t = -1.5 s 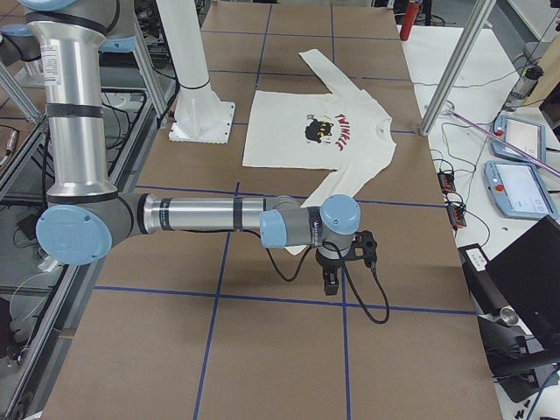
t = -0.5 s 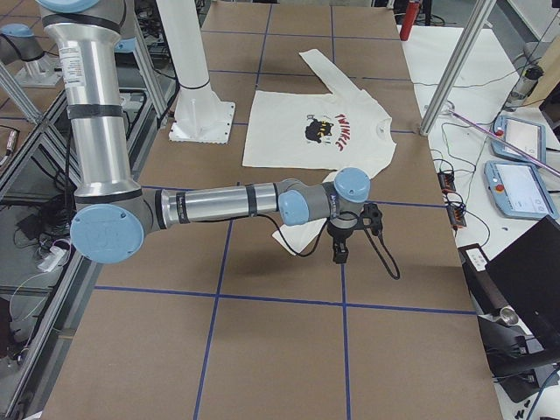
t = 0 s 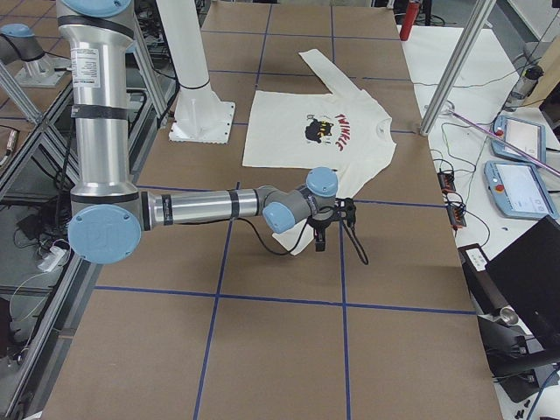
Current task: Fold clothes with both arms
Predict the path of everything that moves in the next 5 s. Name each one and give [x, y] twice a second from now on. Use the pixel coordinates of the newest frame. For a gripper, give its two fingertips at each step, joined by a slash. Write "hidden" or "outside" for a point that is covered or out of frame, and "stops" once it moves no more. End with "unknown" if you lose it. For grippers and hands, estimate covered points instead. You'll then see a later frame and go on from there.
cream long-sleeve cat shirt: [325, 140] [325, 140] [325, 140] [325, 140] [325, 139] [324, 138] [324, 137] [323, 135] [323, 132] stops
robot's right gripper: [314, 224]/[315, 248] [300, 228]/[301, 251] [294, 234]/[294, 257] [292, 239]/[292, 254] [292, 238]/[292, 238] [305, 212]/[305, 213] [327, 171]/[327, 172] [360, 110]/[360, 111] [349, 90]/[349, 91] [343, 97]/[343, 98] [347, 88]/[347, 89]

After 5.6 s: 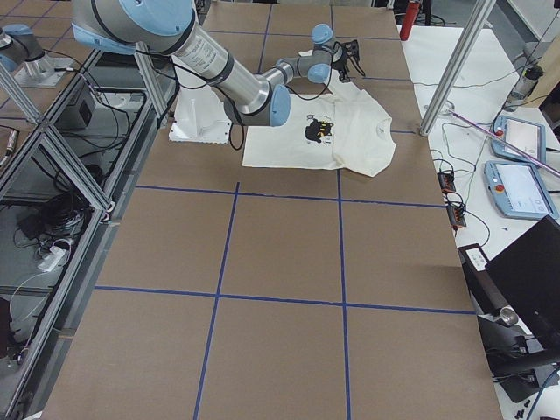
robot's left gripper: outside outside [322, 8]/[324, 15] [310, 34]/[315, 42] [308, 44]/[313, 51] [308, 46]/[313, 53] [306, 48]/[311, 56] [307, 50]/[311, 56] [308, 53]/[310, 55] [309, 53]/[309, 54] [313, 54]/[313, 54]
robot's right gripper: [347, 71]/[348, 81] [341, 69]/[340, 85] [342, 96]/[337, 109] [335, 130]/[334, 145] [332, 135]/[330, 151] stops

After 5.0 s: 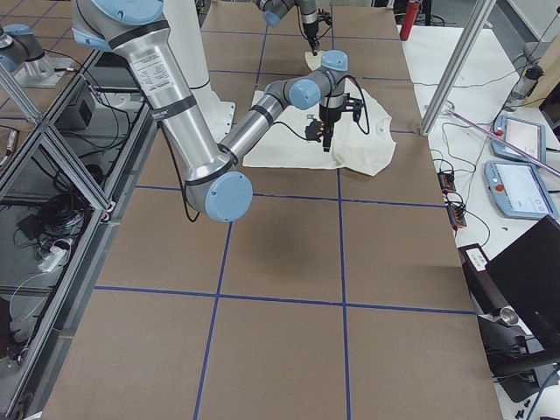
robot's left gripper: [314, 54]/[314, 55] [332, 64]/[332, 64] [351, 78]/[352, 78] [333, 117]/[334, 118] [325, 134]/[325, 134] [306, 151]/[309, 153] [314, 137]/[318, 144] [316, 103]/[316, 112] [309, 76]/[305, 85] [307, 72]/[303, 80] [306, 72]/[303, 80]
robot's right gripper: [329, 134]/[327, 151] [320, 150]/[317, 167] [312, 161]/[308, 178] [310, 165]/[306, 182] [311, 165]/[307, 182] [311, 165]/[307, 182] [310, 158]/[305, 175] [289, 142]/[281, 157] [256, 147]/[248, 161] [243, 158]/[235, 172] [245, 159]/[237, 173]

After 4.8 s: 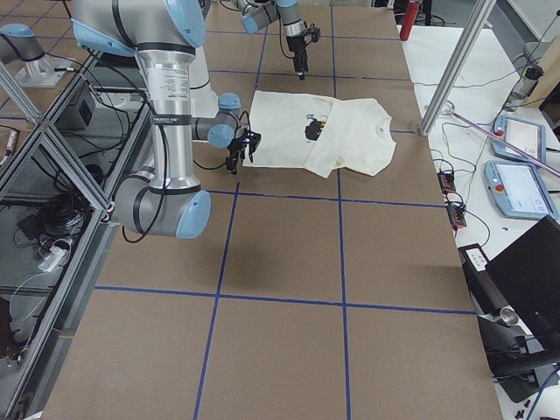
robot's left gripper: [306, 72]/[303, 80] [306, 72]/[303, 80] [306, 73]/[302, 80] [306, 72]/[303, 80] [306, 72]/[302, 80] [306, 72]/[302, 80] [306, 72]/[302, 80] [306, 72]/[302, 80] [301, 75]/[299, 83] [276, 86]/[277, 94] [269, 86]/[271, 96]
robot's right gripper: [243, 159]/[235, 173] [247, 158]/[239, 172] [248, 154]/[241, 169] [250, 156]/[242, 170] [253, 157]/[246, 171] [252, 160]/[247, 168] [251, 161]/[248, 166] [250, 161]/[249, 163] [253, 154]/[252, 155] [257, 144]/[257, 144] [260, 142]/[260, 143]

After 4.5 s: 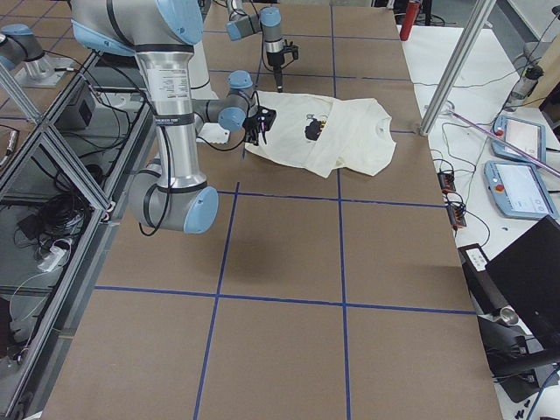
robot's left gripper: [276, 86]/[277, 94] [269, 86]/[271, 96] [264, 88]/[266, 97] [261, 88]/[263, 97] [258, 88]/[259, 97] stops

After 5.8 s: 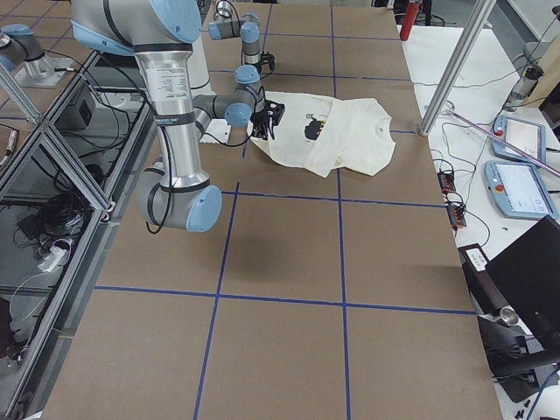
cream long-sleeve cat shirt: [322, 133] [322, 132] [321, 131] [318, 129] [311, 126] [292, 125] [296, 126] [304, 127] [312, 129] [317, 129] [322, 128]
robot's left gripper: [256, 88]/[257, 96] [257, 92]/[257, 95] [257, 94]/[257, 95] [255, 89]/[255, 89] [243, 81]/[243, 81] [226, 76]/[226, 76] [229, 73]/[229, 73] [256, 68]/[256, 69] [285, 70]/[285, 70] [312, 72]/[312, 73] [328, 78]/[328, 78]
robot's right gripper: [266, 139]/[266, 139] [266, 139]/[266, 140] [266, 139]/[266, 139] [263, 138]/[263, 138] [247, 137]/[246, 137] [224, 135]/[224, 135] [233, 134]/[233, 135] [261, 133]/[261, 134] [298, 132]/[297, 133] [329, 135]/[329, 136] [354, 144]/[354, 145]

